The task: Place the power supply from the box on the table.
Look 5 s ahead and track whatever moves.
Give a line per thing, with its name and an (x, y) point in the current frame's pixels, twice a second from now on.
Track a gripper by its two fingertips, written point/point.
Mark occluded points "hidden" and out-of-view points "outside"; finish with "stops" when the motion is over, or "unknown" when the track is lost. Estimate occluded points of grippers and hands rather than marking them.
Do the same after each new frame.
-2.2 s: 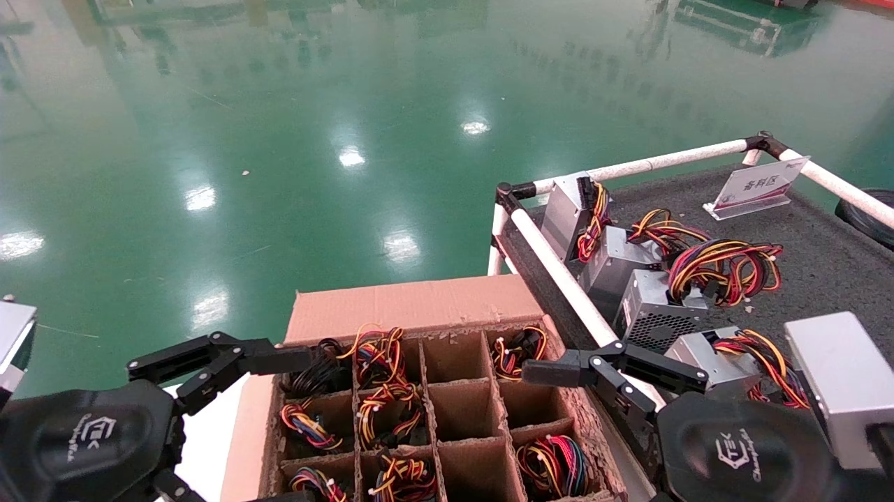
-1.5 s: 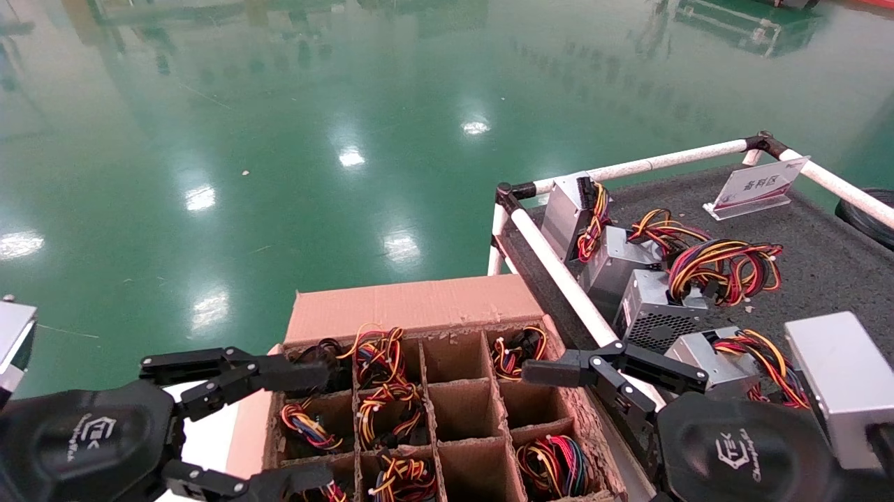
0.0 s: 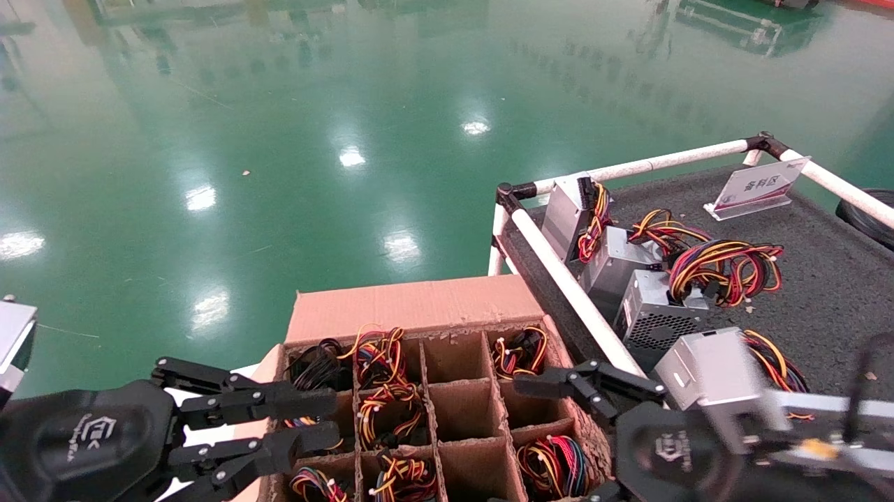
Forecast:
grey power supply with coloured cables: (391, 424) (391, 424) (391, 424) (391, 424) (391, 424) (391, 424) (391, 424) (389, 403) (467, 339) (598, 257) (730, 174)
robot's left gripper: (264, 429)/(265, 414) (258, 451)/(261, 396) (242, 482)/(250, 377) (232, 497)/(242, 370) stops
robot's right gripper: outside/(509, 421) outside/(460, 420) (408, 457)/(416, 376) (398, 436)/(398, 363) (388, 427)/(381, 364) (388, 429)/(380, 387) (384, 421)/(380, 405) (387, 355)/(386, 347) (445, 153)/(447, 143) outside outside

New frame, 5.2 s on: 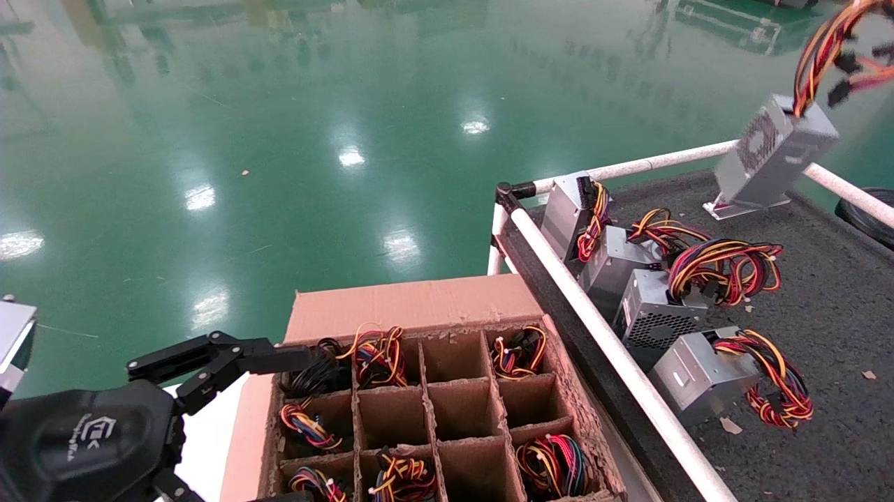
grey power supply with coloured cables: (782, 141) (731, 172) (685, 189) (647, 184) (616, 181) (615, 186) stops
robot's right gripper: (866, 26)/(875, 19) (814, 95)/(820, 89) (733, 96)/(739, 91) (683, 90)/(688, 85) (641, 111)/(645, 106) (634, 129)/(638, 124) (633, 130)/(641, 121) (627, 137)/(649, 113) (619, 137)/(661, 98) (599, 152)/(649, 104) (562, 221)/(602, 163)

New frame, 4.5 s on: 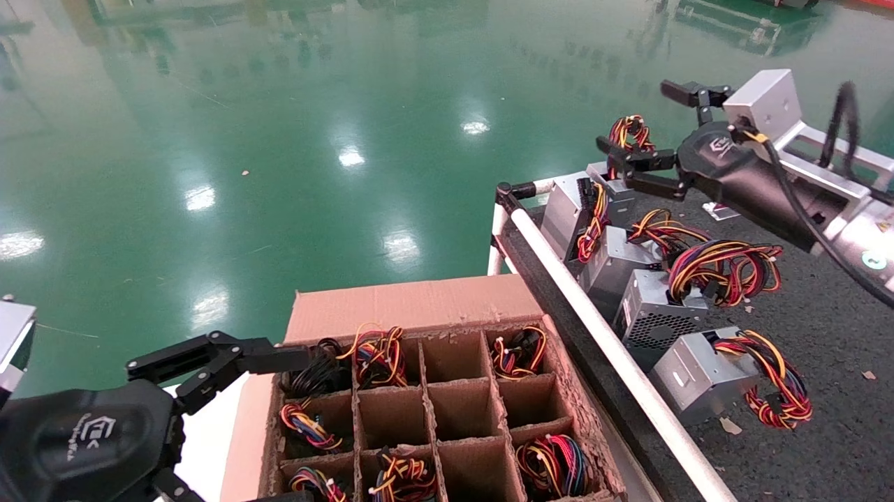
robot's right gripper: (599, 152)/(649, 104) (562, 221)/(602, 163) (524, 408)/(542, 311) outside/(520, 443) outside/(522, 419) outside/(523, 411) stops

